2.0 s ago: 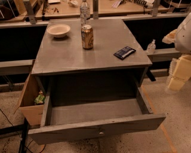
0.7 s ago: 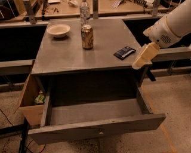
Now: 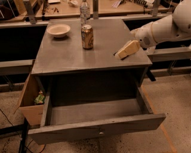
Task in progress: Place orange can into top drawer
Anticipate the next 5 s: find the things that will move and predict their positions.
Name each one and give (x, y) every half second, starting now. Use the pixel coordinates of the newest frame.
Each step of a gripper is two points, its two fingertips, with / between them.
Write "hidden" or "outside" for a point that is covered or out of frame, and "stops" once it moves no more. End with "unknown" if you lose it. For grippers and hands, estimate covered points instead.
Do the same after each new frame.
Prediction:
orange can: (87, 37) (87, 37) (87, 37) (87, 37) (87, 37) (87, 37) (87, 36) (90, 37) (91, 37) stops
robot gripper: (116, 57)/(131, 32) (102, 49)/(122, 32) (96, 47)/(117, 33) (93, 46)/(114, 33) (87, 45)/(106, 32) (81, 42)/(97, 31) (79, 39)/(86, 30) (82, 39)/(89, 31) (83, 39)/(91, 32) stops

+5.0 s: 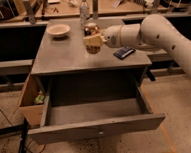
orange can: (92, 39) (85, 49) (82, 61) (81, 70) (81, 73) (82, 80) (82, 93) (81, 97) (79, 98) (78, 99) (76, 101)
robot gripper: (84, 41)/(91, 32) (76, 52)/(83, 42) (73, 64)/(79, 54) (72, 73)/(78, 63) (73, 77)/(78, 66) (74, 85)/(78, 72) (75, 99)/(78, 85) (74, 103)/(77, 89) (74, 105)/(76, 91) (73, 106)/(74, 92) (72, 109)/(73, 95)

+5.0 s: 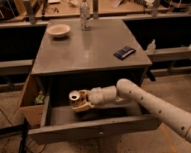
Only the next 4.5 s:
orange can: (76, 101) (76, 104) (76, 106) (77, 107) (79, 105) (83, 105) (85, 105) (84, 109) stops
robot gripper: (72, 109)/(73, 95) (72, 112)/(73, 95) (72, 116)/(73, 95) (73, 116)/(74, 96) (76, 110)/(77, 96) (80, 110)/(81, 96) (81, 110)/(83, 97) (80, 115)/(83, 95) (80, 115)/(83, 93) (90, 119)/(92, 86)

